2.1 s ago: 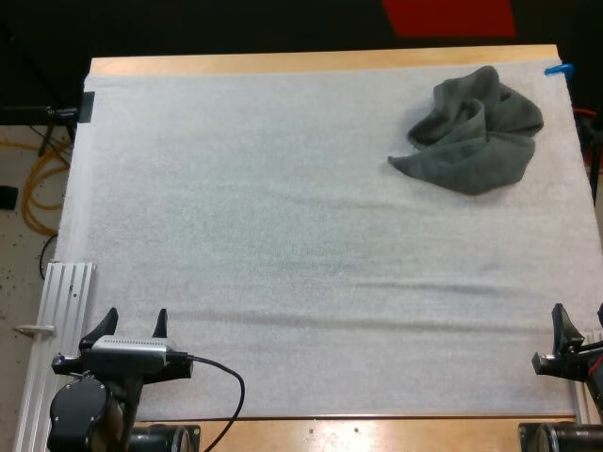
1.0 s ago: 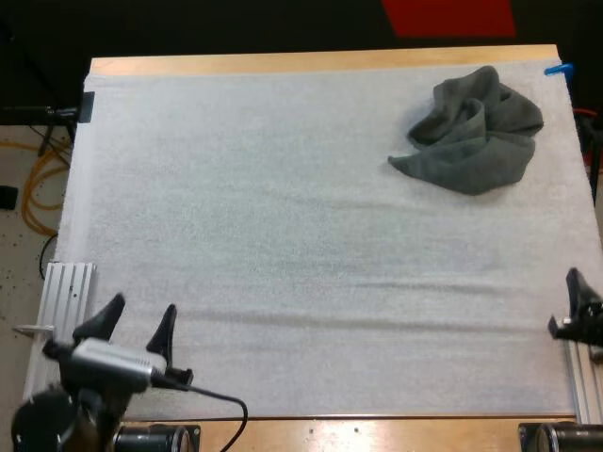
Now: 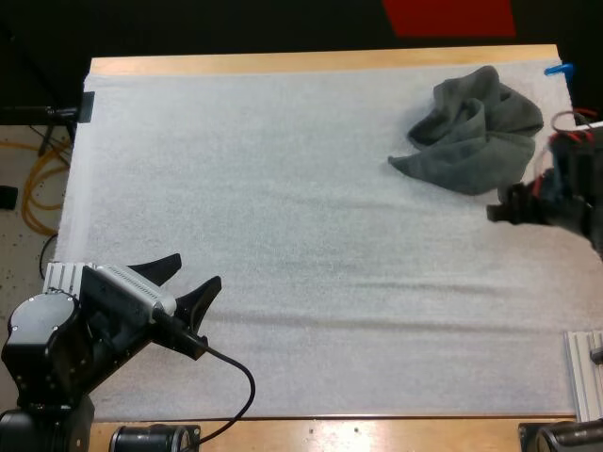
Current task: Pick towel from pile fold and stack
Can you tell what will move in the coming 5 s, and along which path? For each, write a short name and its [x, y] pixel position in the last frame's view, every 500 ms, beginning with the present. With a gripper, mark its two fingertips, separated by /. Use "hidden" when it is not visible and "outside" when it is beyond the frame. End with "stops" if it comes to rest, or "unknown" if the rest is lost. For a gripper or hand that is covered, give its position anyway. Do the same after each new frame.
dark gray towel: [469, 155] [469, 155] [469, 156] [472, 150] [492, 129] [470, 205] [402, 234] [344, 230] [315, 237] stops
robot's left gripper: [180, 263]/[215, 281] [178, 262]/[214, 280] [179, 267]/[215, 284] [179, 268]/[215, 285] [179, 268]/[215, 285] [179, 268]/[215, 285] [179, 268]/[215, 285] [179, 268]/[215, 285] [179, 268]/[215, 285] [180, 269]/[215, 285] [173, 292]/[210, 303]
robot's right gripper: [509, 194]/[547, 174] [493, 168]/[528, 152] [481, 167]/[508, 156] [497, 156]/[497, 155] [542, 89]/[543, 89] [517, 187]/[517, 187] [435, 201]/[435, 201] [308, 195]/[308, 195] [293, 159]/[320, 120] [337, 159]/[363, 127] [425, 183]/[457, 161]

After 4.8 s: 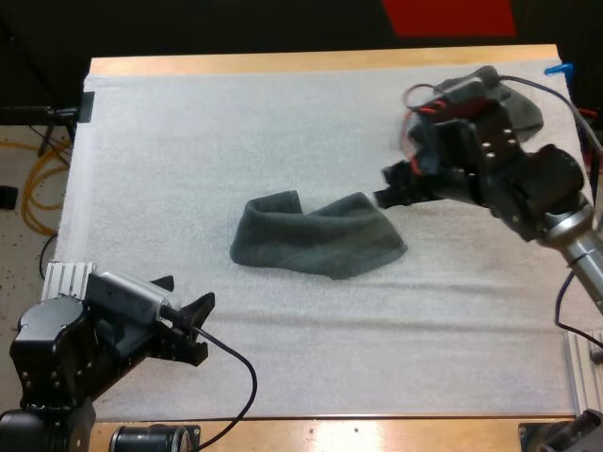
dark gray towel: [315, 237] [315, 237] [315, 237] [314, 238] [313, 239] [341, 271] [356, 292] [364, 304] [369, 314] stops
robot's left gripper: [173, 283]/[210, 295] [166, 303]/[204, 310] [166, 307]/[204, 313] [166, 311]/[204, 317] [167, 311]/[205, 318] [167, 309]/[205, 316] [169, 308]/[206, 315] [168, 301]/[206, 309] [174, 293]/[211, 297] [180, 292]/[215, 298] [180, 292]/[215, 298]
robot's right gripper: [390, 172]/[420, 145] [446, 211]/[476, 194] [416, 240]/[442, 229] [389, 245]/[412, 241] [405, 248]/[406, 248] [434, 297]/[435, 297] [442, 329]/[443, 328] [436, 339]/[450, 329] [425, 268]/[454, 247] [409, 250]/[438, 236] [398, 262]/[417, 258]

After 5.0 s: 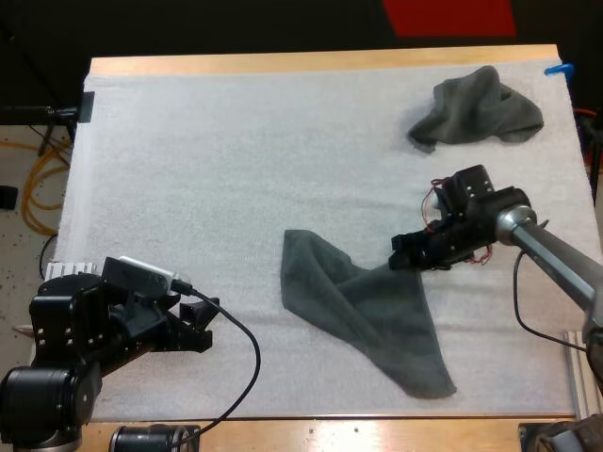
dark gray towel: [369, 314] [371, 312] [376, 311] [376, 311] [376, 311] [376, 311] [376, 311] [376, 311] [377, 310] [384, 307] [385, 217]
robot's left gripper: [180, 292]/[215, 298] [180, 289]/[215, 295] [219, 252]/[249, 256] [279, 221]/[311, 230] [301, 193]/[331, 201] [306, 209]/[335, 215] [313, 225]/[341, 228] [318, 235]/[347, 235] [334, 242]/[360, 245] [344, 241]/[345, 241] [340, 163]/[340, 164]
robot's right gripper: [398, 262]/[417, 258] [428, 268]/[428, 267] [447, 273]/[448, 273] [447, 273]/[448, 273] [447, 273]/[448, 273] [447, 273]/[448, 273] [448, 274]/[448, 274] [448, 274]/[448, 274] [448, 274]/[448, 274] [447, 269]/[448, 268] [456, 170]/[457, 169]

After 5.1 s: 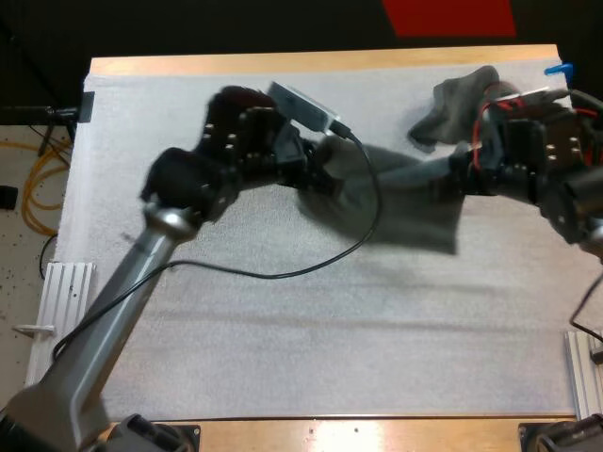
dark gray towel: [384, 195] [356, 235] [367, 301] [349, 269] [351, 235] [355, 218] [355, 208] stops
robot's left gripper: [336, 149]/[336, 149] [288, 188]/[288, 188] [294, 273]/[295, 273] [294, 196]/[294, 196] [307, 154]/[308, 154] [308, 145]/[308, 145] [302, 127]/[311, 128] [278, 103]/[312, 109] [239, 137]/[278, 144] [195, 219]/[235, 229] [189, 274]/[228, 280]
robot's right gripper: [460, 157]/[460, 156] [438, 182]/[438, 181] [422, 255]/[423, 254] [404, 202]/[405, 201] [408, 160]/[408, 160] [412, 146]/[413, 146] [419, 134]/[439, 126] [432, 108]/[474, 92] [452, 130]/[499, 110] [479, 196]/[529, 178] [498, 235]/[544, 224]

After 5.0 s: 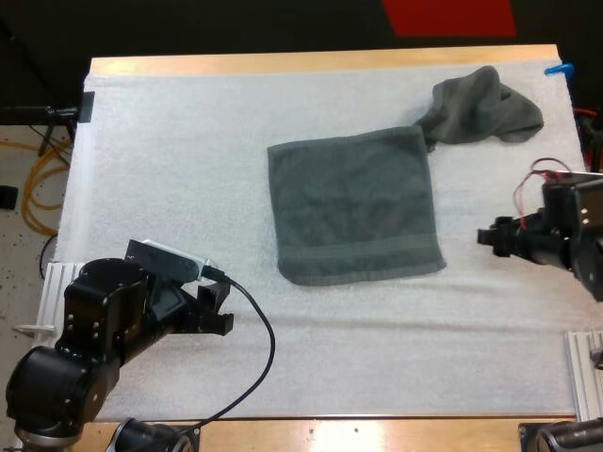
robot's left gripper: [189, 274]/[228, 280] [196, 279]/[233, 286] [197, 280]/[234, 287] [197, 280]/[234, 287] [197, 280]/[234, 287] [204, 281]/[240, 288] [263, 257]/[293, 260] [284, 262]/[312, 260] [293, 266]/[319, 263] [314, 273]/[339, 268] [325, 276]/[343, 275]
robot's right gripper: [498, 235]/[544, 224] [484, 251]/[519, 251] [457, 257]/[483, 262] [435, 251]/[464, 256] [423, 254]/[449, 260] [441, 261]/[442, 261] [462, 262]/[462, 262] stops

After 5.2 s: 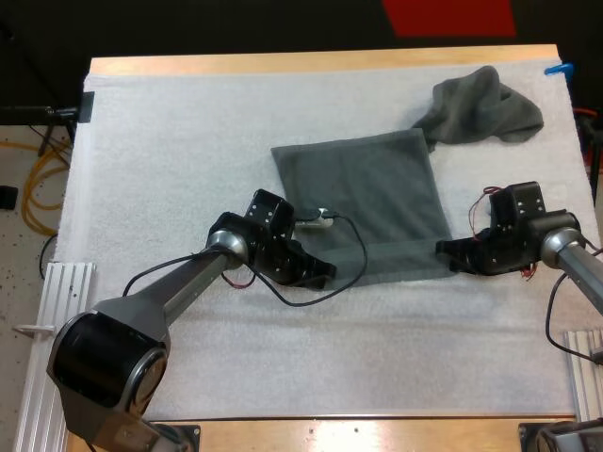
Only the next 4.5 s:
dark gray towel: [362, 209] [364, 227] [364, 257] [363, 266] [365, 254] [365, 246] stops
robot's left gripper: [330, 278]/[332, 278] [331, 287]/[332, 288] [331, 335]/[332, 336] [337, 305]/[337, 304] [337, 278]/[337, 278] [328, 261]/[328, 261] [322, 257]/[322, 257] [318, 257]/[323, 255] [319, 228]/[345, 225] [279, 213]/[311, 220]
robot's right gripper: [463, 263]/[463, 263] [463, 262]/[464, 262] [460, 295]/[461, 295] [440, 269]/[441, 269] [429, 236]/[430, 236] [442, 210]/[442, 210] [444, 202]/[445, 202] [435, 205]/[439, 205] [411, 184]/[443, 181] [428, 174]/[466, 162]

